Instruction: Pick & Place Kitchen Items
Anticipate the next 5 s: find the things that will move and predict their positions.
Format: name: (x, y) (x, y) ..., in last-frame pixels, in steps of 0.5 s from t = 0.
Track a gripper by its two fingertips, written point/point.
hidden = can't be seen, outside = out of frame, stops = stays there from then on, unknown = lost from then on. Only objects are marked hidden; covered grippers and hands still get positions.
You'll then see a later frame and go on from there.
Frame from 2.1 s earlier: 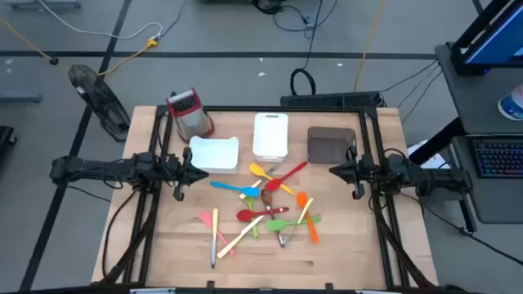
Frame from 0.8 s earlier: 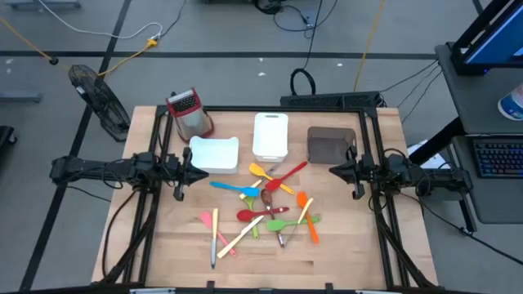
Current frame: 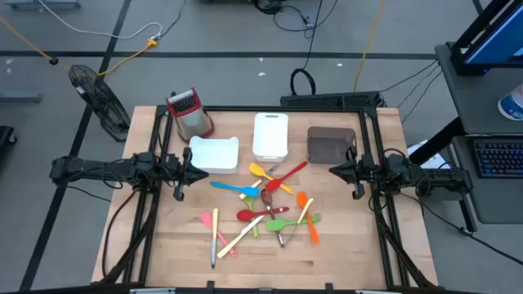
robot's right gripper: (328, 172)/(328, 172) (329, 171)/(329, 171) (329, 166)/(329, 166) (328, 166)/(328, 166) (327, 165)/(327, 165) (308, 183)/(308, 182) (311, 192)/(308, 183) (310, 195)/(305, 185) (310, 203)/(304, 194) (311, 210)/(304, 202) (308, 212)/(302, 204)

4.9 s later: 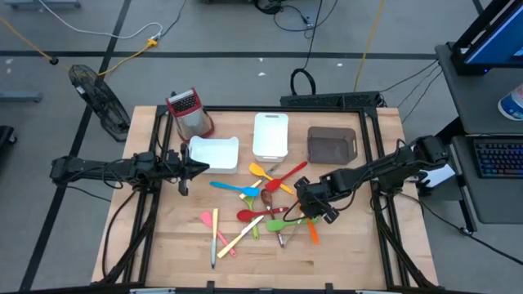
cream-handled knife: (299, 221) (299, 221) (300, 219) (301, 216) (302, 213) (284, 195) (271, 178) (261, 168) (257, 154) (257, 150) (257, 148)
robot's left gripper: (210, 167)/(210, 168) (210, 167)/(210, 168) (210, 167)/(210, 168) (210, 167)/(210, 168) (210, 166)/(210, 168) (208, 164)/(208, 165) (204, 159)/(204, 160) (197, 158)/(196, 158) (215, 160)/(214, 160) (251, 167)/(251, 168) (258, 171)/(258, 172)
robot's right gripper: (309, 212)/(302, 204) (310, 211)/(305, 205) (308, 209)/(305, 205) (309, 207)/(307, 205) (313, 204)/(312, 202) (302, 198)/(301, 196) (289, 192)/(289, 191) (277, 188)/(277, 187) (270, 175)/(269, 174) stops

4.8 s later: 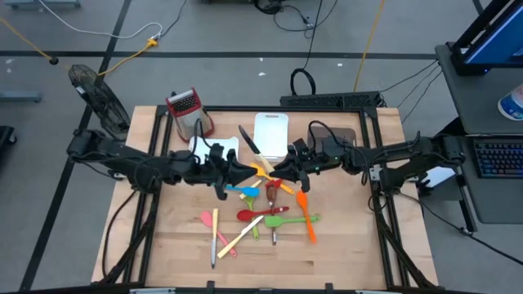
cream-handled knife: (257, 149) (257, 147) (258, 141) (254, 139) (251, 138) (250, 135) (248, 133) (232, 133) (195, 136) (195, 144) (201, 149)
robot's left gripper: (258, 171)/(257, 172) (258, 171)/(258, 172) (258, 162)/(257, 170) (257, 151)/(258, 161) (260, 153)/(261, 162) (263, 155)/(263, 157) (262, 152)/(262, 153) (242, 142)/(243, 143) (208, 141)/(209, 142) (189, 142)/(189, 144) (181, 145)/(181, 147)
robot's right gripper: (270, 173)/(269, 172) (270, 172)/(269, 170) (269, 168)/(268, 166) (264, 168)/(264, 167) (258, 168)/(258, 167) (258, 169)/(257, 168) (259, 180)/(258, 177) (267, 200)/(265, 198) (267, 200)/(265, 198) (267, 198)/(265, 195) (284, 192)/(282, 189)

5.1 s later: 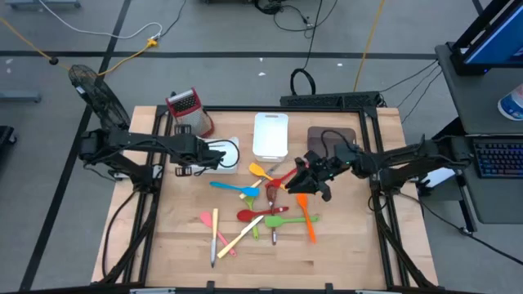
robot's left gripper: (179, 147)/(179, 148) (180, 149)/(180, 150) (181, 151)/(181, 152) (180, 148)/(180, 155) (183, 147)/(184, 155) (194, 178)/(200, 182) (205, 205)/(212, 209) (212, 220)/(220, 221) (215, 223)/(223, 224) (212, 217)/(220, 218) (207, 215)/(215, 215)
robot's right gripper: (288, 190)/(286, 186) (300, 181)/(297, 178) (299, 180)/(297, 177) (299, 180)/(297, 177) (299, 180)/(297, 177) (299, 180)/(297, 177) (299, 180)/(297, 177) (304, 191)/(301, 188) (307, 195)/(303, 192) stops

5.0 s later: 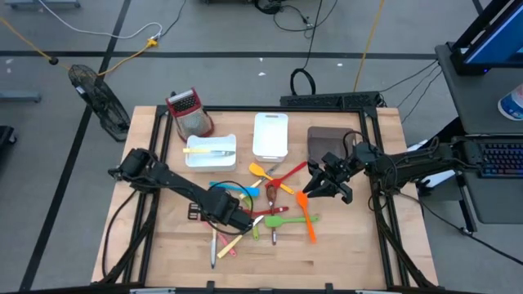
cream-handled knife: (214, 238) (214, 238) (214, 238) (214, 239) (213, 241) (203, 232) (212, 195) (211, 170) (217, 155) (222, 152) (226, 153)
robot's left gripper: (207, 215)/(215, 215) (207, 217)/(215, 217) (208, 218)/(216, 218) (213, 218)/(216, 218) (212, 221)/(215, 221) (200, 208)/(203, 208) (207, 173)/(210, 172) (209, 152)/(213, 152) (208, 140)/(211, 140) (212, 139)/(214, 140) (215, 140)/(218, 141)
robot's right gripper: (307, 195)/(303, 192) (308, 195)/(304, 192) (308, 195)/(304, 192) (307, 195)/(304, 192) (308, 195)/(304, 192) (308, 195)/(304, 191) (308, 195)/(304, 191) (308, 195)/(304, 191) (309, 190)/(305, 186) (283, 177)/(281, 170) (258, 177)/(256, 164)

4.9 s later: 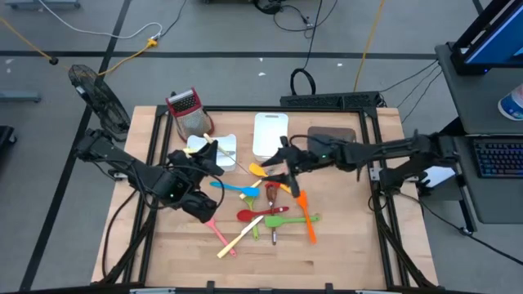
cream-handled knife: (226, 154) (228, 151) (231, 150) (234, 149) (237, 147) (234, 145) (241, 150) (243, 150) (244, 149) (243, 151) (241, 157)
robot's left gripper: (215, 140)/(217, 140) (217, 139)/(220, 139) (220, 137)/(223, 137) (223, 137)/(226, 137) (224, 138)/(228, 138) (216, 131)/(220, 133) (229, 139)/(234, 141) (223, 134)/(234, 143) (208, 122)/(219, 133) (220, 132)/(228, 143) (222, 151)/(228, 157)
robot's right gripper: (262, 178)/(260, 166) (249, 169)/(250, 154) (244, 169)/(246, 155) (243, 162)/(245, 154) (245, 158)/(245, 158) (245, 157)/(245, 157) (247, 158)/(247, 158) (249, 158)/(249, 158) (252, 156)/(252, 156) (254, 148)/(254, 148) (254, 142)/(254, 142)

